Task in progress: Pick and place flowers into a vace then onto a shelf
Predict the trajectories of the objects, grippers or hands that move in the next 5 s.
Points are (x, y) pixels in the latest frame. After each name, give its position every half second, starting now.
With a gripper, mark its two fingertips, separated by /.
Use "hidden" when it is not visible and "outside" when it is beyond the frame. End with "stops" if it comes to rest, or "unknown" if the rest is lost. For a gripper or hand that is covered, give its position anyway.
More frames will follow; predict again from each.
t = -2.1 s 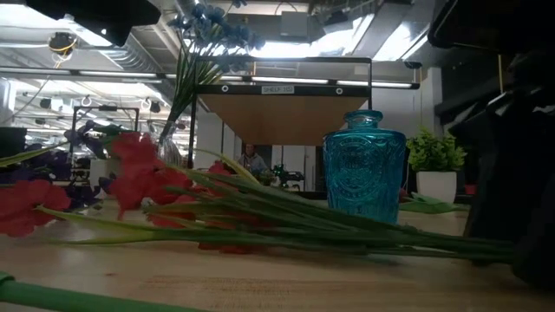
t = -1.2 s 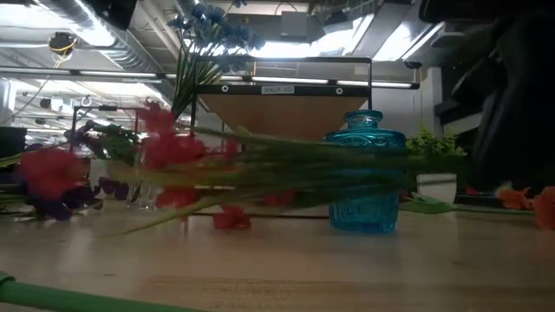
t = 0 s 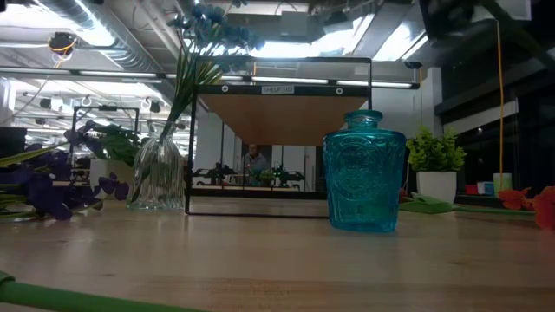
red flower bunch: (503, 19) (399, 16) (348, 26) (330, 26) (319, 24) (311, 20) (304, 16) (304, 16) (286, 3) (221, 4) (190, 12)

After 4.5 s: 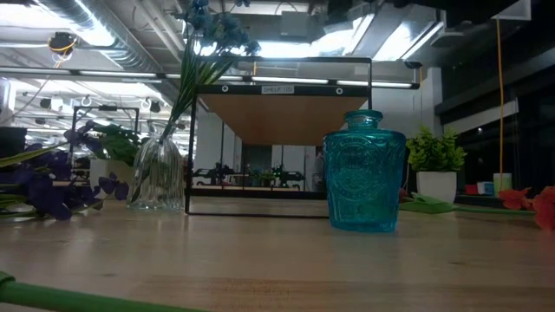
red flower bunch: (221, 4) (190, 12) (165, 18) (167, 23) (168, 27) (170, 33) (174, 44) (172, 53) (163, 55) (156, 59) (157, 61)
robot's left gripper: outside outside outside (158, 16)/(158, 15) (163, 3)/(163, 2) (176, 29)/(176, 29) (177, 53)/(177, 53) (174, 67)/(175, 64) (167, 60)/(167, 53) (142, 23)/(143, 15) (152, 35)/(154, 28)

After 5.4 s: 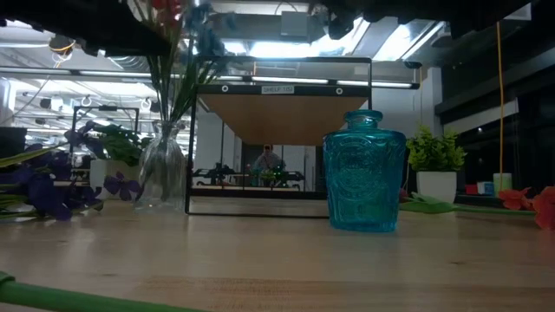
red flower bunch: (162, 64) (158, 66) (154, 69) (151, 72) stops
robot's left gripper: (160, 47)/(166, 45) (157, 50)/(162, 44) (154, 66)/(156, 60) (149, 80)/(148, 74) (124, 82)/(116, 72) (102, 78)/(101, 78) (101, 39)/(100, 39) (104, 33)/(103, 33) (98, 32)/(97, 32) (96, 39)/(96, 39) (96, 42)/(95, 42)
robot's right gripper: outside outside outside outside outside (299, 11)/(299, 11) outside outside (424, 17)/(417, 24) outside/(479, 46) outside/(470, 276)

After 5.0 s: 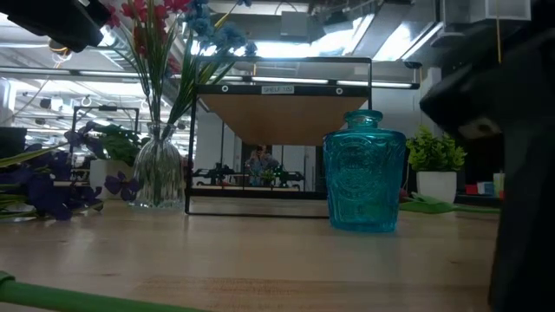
tulip with thick green stem: (69, 299) (69, 299) (88, 303) (168, 285) (180, 259) (171, 202) (160, 138) (120, 69) (61, 9) hidden hidden
robot's left gripper: (96, 42)/(95, 42) (98, 43)/(97, 42) (102, 43)/(101, 43) (101, 43)/(101, 43) (101, 43)/(101, 43) (100, 45)/(99, 45) (100, 45)/(99, 44) (100, 38)/(99, 37) outside outside outside
robot's right gripper: outside/(470, 276) outside/(440, 294) outside (432, 268)/(432, 268) (456, 263)/(456, 263) (451, 172)/(450, 172) (433, 118)/(433, 118) (412, 48)/(412, 48) outside outside outside

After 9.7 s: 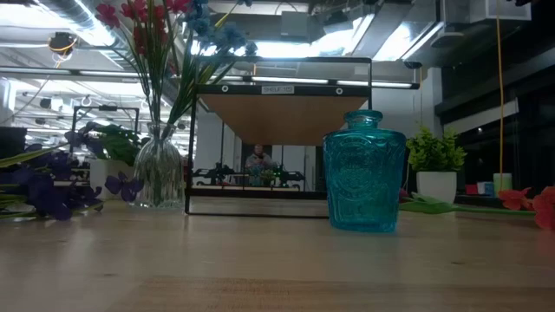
red flower bunch: (151, 73) (151, 73) (151, 73) (151, 73) (151, 73) (151, 73) (151, 73) (152, 73) (158, 75) (166, 83) (171, 87)
tulip with thick green stem: (167, 22) (167, 22) (172, 20) (182, 17) (185, 17) (185, 17) (182, 17) (176, 19) (158, 28) (153, 44) (156, 50)
robot's left gripper: outside outside outside outside outside outside outside outside (160, 0)/(160, 0) (154, 27)/(154, 27) (153, 32)/(153, 32)

